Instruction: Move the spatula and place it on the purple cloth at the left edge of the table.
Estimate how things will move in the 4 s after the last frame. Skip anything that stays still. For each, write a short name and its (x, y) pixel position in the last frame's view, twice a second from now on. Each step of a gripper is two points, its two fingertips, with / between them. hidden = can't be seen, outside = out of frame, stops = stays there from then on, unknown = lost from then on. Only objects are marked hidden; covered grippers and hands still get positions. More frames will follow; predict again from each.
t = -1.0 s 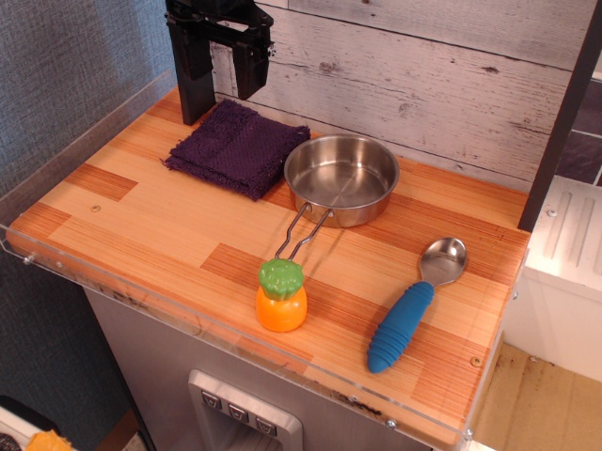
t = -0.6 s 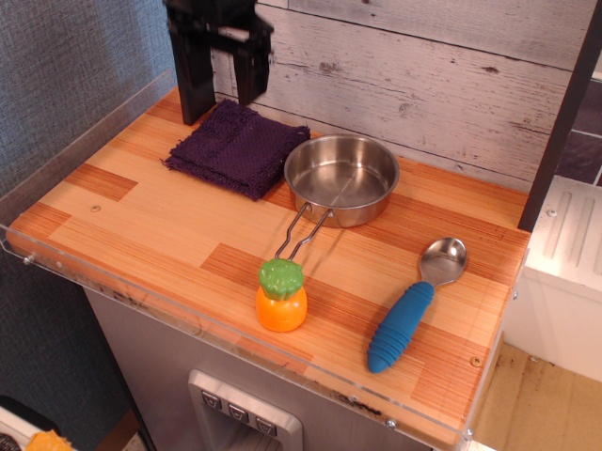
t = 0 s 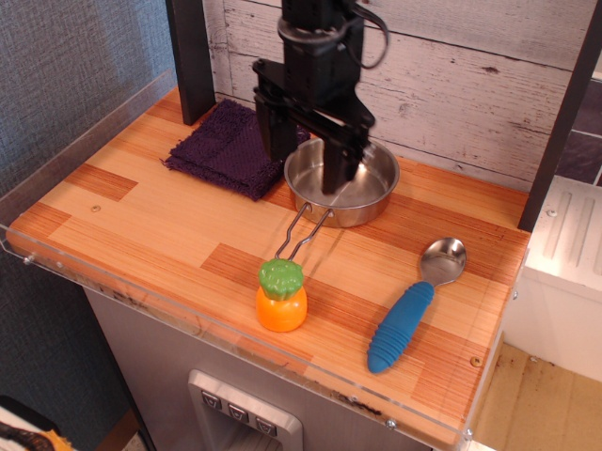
spoon with blue handle: (417, 303) (417, 303) (417, 303) (409, 285) (396, 254) (346, 165) (266, 115) (236, 121) (216, 135)
black robot gripper: (278, 159)/(332, 193) (340, 236)/(400, 277) (378, 302)/(435, 353) (375, 301)/(422, 342) (370, 271)/(404, 293) (325, 176)/(356, 191) (246, 122)/(276, 136) (214, 119)/(245, 134) (193, 116)/(226, 132)

